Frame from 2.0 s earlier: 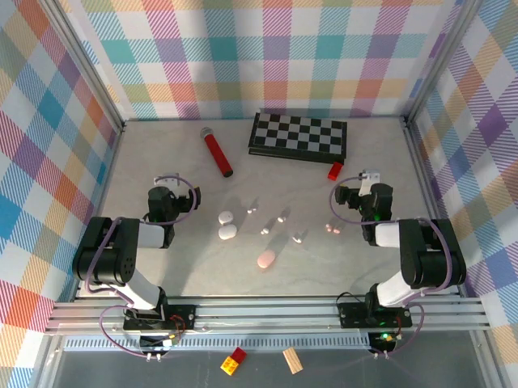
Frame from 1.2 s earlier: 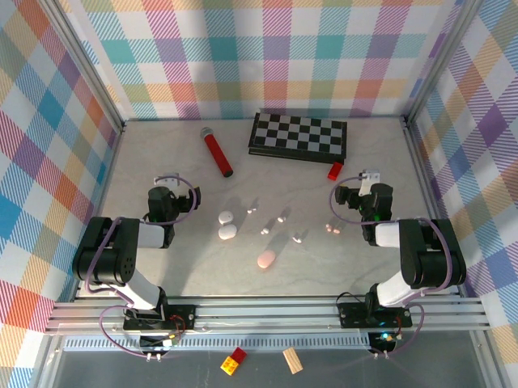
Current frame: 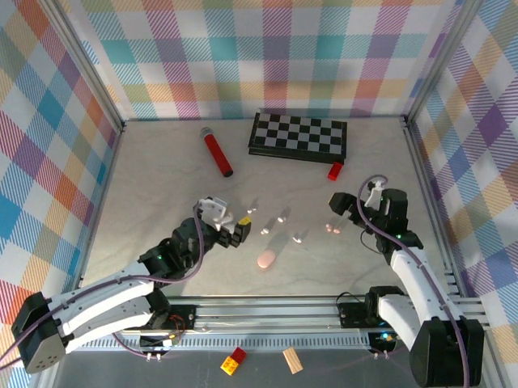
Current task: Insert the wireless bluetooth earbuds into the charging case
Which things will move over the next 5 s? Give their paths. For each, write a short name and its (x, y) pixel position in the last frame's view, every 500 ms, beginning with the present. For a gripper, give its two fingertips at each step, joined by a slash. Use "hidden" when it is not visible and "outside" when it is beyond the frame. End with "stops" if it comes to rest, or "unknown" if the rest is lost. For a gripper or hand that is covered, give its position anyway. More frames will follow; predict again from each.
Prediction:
pink charging case: (266, 259) (266, 259) (266, 259) (266, 259) (270, 255) (274, 250) (278, 246) (287, 241) (291, 239) (293, 237) (294, 234)
robot's left gripper: (219, 203)/(247, 217) (246, 241)/(267, 262) (251, 254)/(269, 275) (261, 251)/(273, 263) (262, 255)/(272, 266) (265, 256)/(272, 264) (272, 249)/(277, 257) (285, 238)/(290, 247) (290, 237)/(295, 246) stops
robot's right gripper: (331, 198)/(350, 208) (318, 218)/(335, 228) (314, 223)/(331, 234) (314, 224)/(332, 235) (314, 225)/(332, 237) (314, 226)/(331, 237) (305, 229)/(318, 242) (291, 232)/(298, 246) (293, 238)/(295, 241) stops

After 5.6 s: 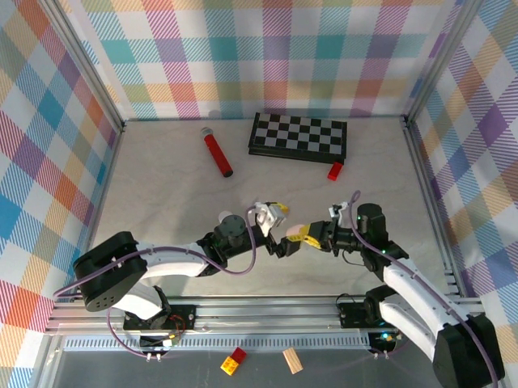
pink charging case: (296, 231) (301, 223) (304, 219) (307, 215) (308, 215) (308, 215) (308, 216) (308, 217) (308, 218) (309, 215) (307, 210)
robot's left gripper: (288, 211)/(303, 234) (293, 202)/(309, 227) (298, 202)/(307, 223) (308, 206)/(313, 225) (308, 208)/(312, 224) (308, 210)/(311, 226) (308, 212)/(310, 227) (308, 213)/(310, 227) (309, 216)/(310, 226) (309, 214)/(310, 224) (307, 211)/(308, 219)
robot's right gripper: (302, 233)/(303, 235) (312, 218)/(312, 220) (313, 217)/(312, 219) (313, 217)/(313, 220) (314, 217)/(314, 220) (315, 217)/(314, 219) (315, 218)/(314, 220) (315, 219)/(314, 221) (315, 219)/(314, 222) (318, 203)/(323, 214) (320, 208)/(339, 192)

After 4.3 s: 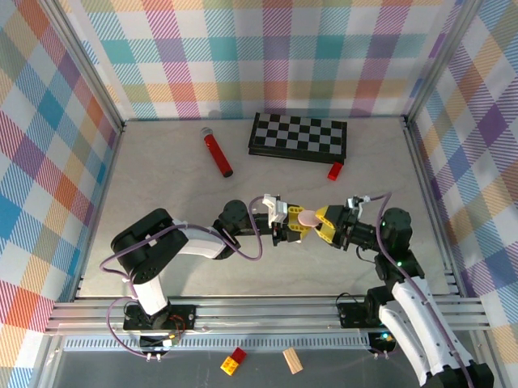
pink charging case: (309, 218) (308, 211) (307, 209) (306, 208) (304, 207) (303, 205) (302, 205) (291, 200) (281, 195) (276, 193) (274, 192)
robot's left gripper: (309, 217)/(310, 227) (307, 212)/(308, 220) (307, 211)/(308, 219) (307, 210)/(308, 218) (305, 209)/(306, 217) (305, 211)/(306, 219) (304, 212)/(305, 220) (296, 209)/(297, 216) (275, 195)/(278, 202) stops
robot's right gripper: (316, 214)/(315, 225) (323, 200)/(341, 194) (307, 218)/(324, 194) (304, 212)/(324, 191) (306, 207)/(327, 186) (310, 191)/(334, 174) (306, 185)/(331, 168) (312, 192)/(337, 183) (322, 213)/(343, 220) (316, 225)/(335, 235) (314, 216)/(334, 226)

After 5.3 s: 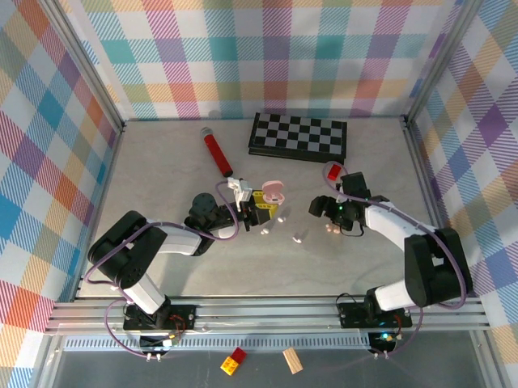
pink charging case: (274, 192) (266, 189) (262, 187) (258, 185) (255, 184) (250, 181) (245, 178) (239, 176) (233, 173) (230, 170) (230, 170)
pink earbud: (329, 228) (329, 228) (316, 234) (315, 235) (312, 236) (311, 237) hidden hidden hidden hidden hidden
pink earbud: (336, 230) (335, 230) (326, 238) (325, 238) (323, 242) (324, 246) (325, 247) stops
robot's left gripper: (274, 198)/(276, 205) (267, 195)/(270, 201) (262, 193)/(266, 199) (257, 191)/(261, 197) (256, 191)/(260, 197) (252, 188)/(256, 193) (249, 186)/(253, 192) (248, 188)/(252, 193) (239, 182)/(244, 188) (231, 177)/(236, 181) (231, 177)/(236, 182)
robot's right gripper: (313, 211)/(332, 220) (310, 215)/(330, 223) (299, 225)/(319, 231) (300, 226)/(322, 231) (296, 229)/(316, 234) (297, 234)/(318, 237) (294, 227)/(314, 229) (292, 238)/(312, 241) (296, 237)/(323, 233) (303, 242)/(315, 237) (306, 243)/(312, 240)

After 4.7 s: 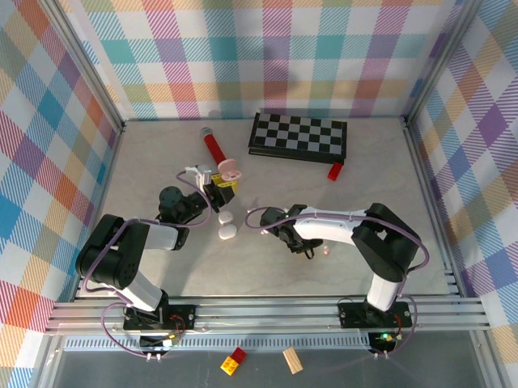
pink charging case: (229, 170) (230, 170) (231, 171) (251, 182) (270, 193) (277, 197) (282, 196) (287, 196) (291, 196) stops
pink earbud: hidden hidden hidden hidden (295, 211) (287, 201) (286, 200) (288, 200) stops
robot's left gripper: (231, 177)/(236, 181) (231, 177)/(236, 182) (234, 179)/(238, 184) (251, 189)/(255, 196) (270, 198)/(273, 206) (277, 201)/(280, 210) (282, 200)/(286, 209) (290, 201)/(293, 210) stops
robot's right gripper: (306, 243)/(315, 239) (307, 242)/(311, 241) (303, 237)/(307, 236) (303, 221)/(306, 221) (295, 207)/(298, 208) (289, 197)/(290, 198) (287, 195)/(288, 197) (287, 195)/(289, 196) (289, 196)/(291, 198) stops

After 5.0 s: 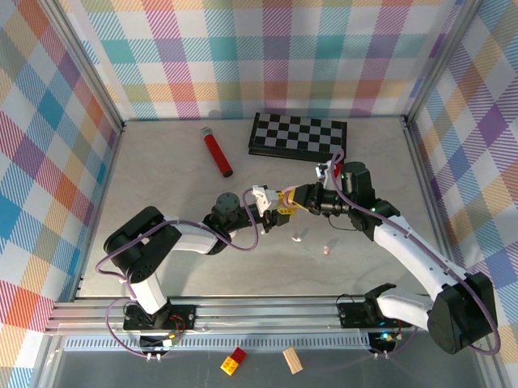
pink charging case: (292, 197) (289, 194) (286, 192) (282, 190) (276, 191) (271, 191) (268, 189) (265, 189) (262, 189) stops
pink earbud: (291, 201) (287, 198) (284, 196) (279, 194) (273, 195) (269, 195) (266, 193) (263, 193) (259, 194) stops
pink earbud: (326, 251) (326, 251) (326, 251) (326, 251) (326, 251) (322, 251) (317, 252) (315, 254) hidden (315, 254) (313, 253)
robot's left gripper: (292, 200)/(296, 209) (293, 200)/(296, 209) (292, 196)/(295, 205) (278, 193)/(282, 201) (274, 195)/(279, 204) (270, 193)/(275, 201) (267, 193)/(271, 200) (265, 193)/(270, 201) (262, 193)/(267, 201) (260, 194)/(264, 202) (258, 196)/(263, 203)
robot's right gripper: (290, 197)/(293, 199) (290, 196)/(295, 200) (294, 196)/(302, 200) (316, 222)/(330, 226) (316, 244)/(333, 250) (314, 243)/(329, 248) (304, 249)/(319, 253) (309, 240)/(326, 244) (303, 250)/(320, 253) (310, 244)/(328, 246) (301, 247)/(318, 247)

